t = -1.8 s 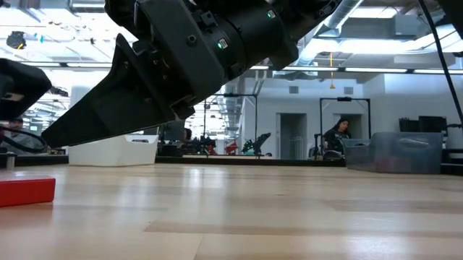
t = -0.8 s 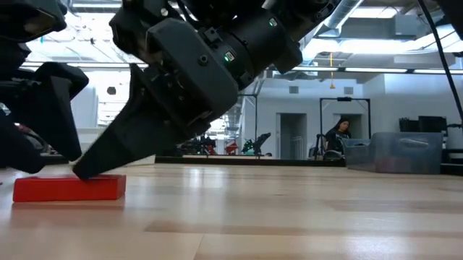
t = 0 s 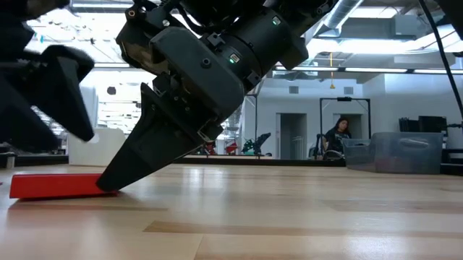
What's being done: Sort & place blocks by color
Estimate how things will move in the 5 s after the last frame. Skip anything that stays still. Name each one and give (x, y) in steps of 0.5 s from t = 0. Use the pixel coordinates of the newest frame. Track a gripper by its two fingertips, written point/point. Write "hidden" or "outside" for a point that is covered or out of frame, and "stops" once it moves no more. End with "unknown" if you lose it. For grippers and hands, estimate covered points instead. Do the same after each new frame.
red block: (64, 186) (166, 156) (307, 90) (433, 56) hidden hidden hidden hidden hidden hidden hidden
robot's left gripper: (91, 137)/(60, 147) (100, 132)/(84, 144) (99, 133)/(85, 144) (105, 131)/(93, 144) (112, 132)/(103, 145) (114, 133)/(106, 145) (122, 135)/(116, 147) (133, 139)/(124, 151) (123, 134)/(107, 148) (110, 94)/(91, 106) (25, 135)/outside
robot's right gripper: (111, 192)/(117, 190) (190, 156)/(189, 156) (328, 84)/(321, 89) outside outside outside outside outside outside (349, 42)/(347, 56) (263, 55)/(268, 67)

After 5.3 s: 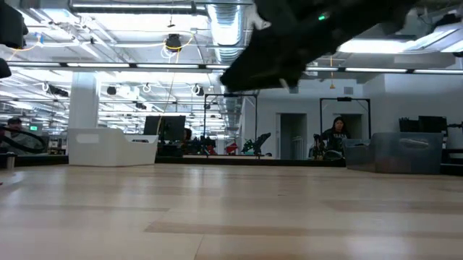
red block: hidden hidden hidden hidden (76, 129) (96, 119) (120, 106) (127, 111) hidden hidden hidden
robot's left gripper: outside outside outside outside (68, 134)/(58, 141) (125, 94)/(124, 97) (132, 84)/(137, 86) (128, 114)/(133, 117) (122, 142)/(128, 146) (130, 135)/(139, 138) (161, 73)/(164, 64)
robot's right gripper: (220, 82)/(228, 89) (164, 92)/(174, 101) (170, 104)/(180, 111) (170, 105)/(180, 112) (172, 107)/(182, 114) (175, 111)/(183, 116) (176, 113)/(184, 117) (186, 128)/(194, 131) (175, 110)/(183, 116) (179, 112)/(187, 116) (179, 48)/(184, 55)

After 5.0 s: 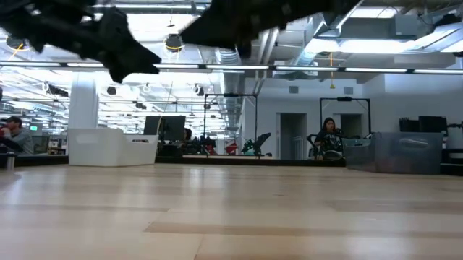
robot's left gripper: (160, 71)/(161, 62) (145, 41)/(139, 30) (135, 43)/(132, 39) (134, 43)/(134, 43) (134, 47)/(134, 47) (134, 52)/(134, 52) (130, 79)/(130, 79) (125, 82)/(125, 82) (121, 68)/(121, 68) stops
robot's right gripper: (178, 37)/(183, 46) outside outside (297, 29)/(297, 30) (337, 31)/(336, 31) (361, 37)/(361, 37) (368, 71)/(366, 73) (369, 76)/(367, 77) stops

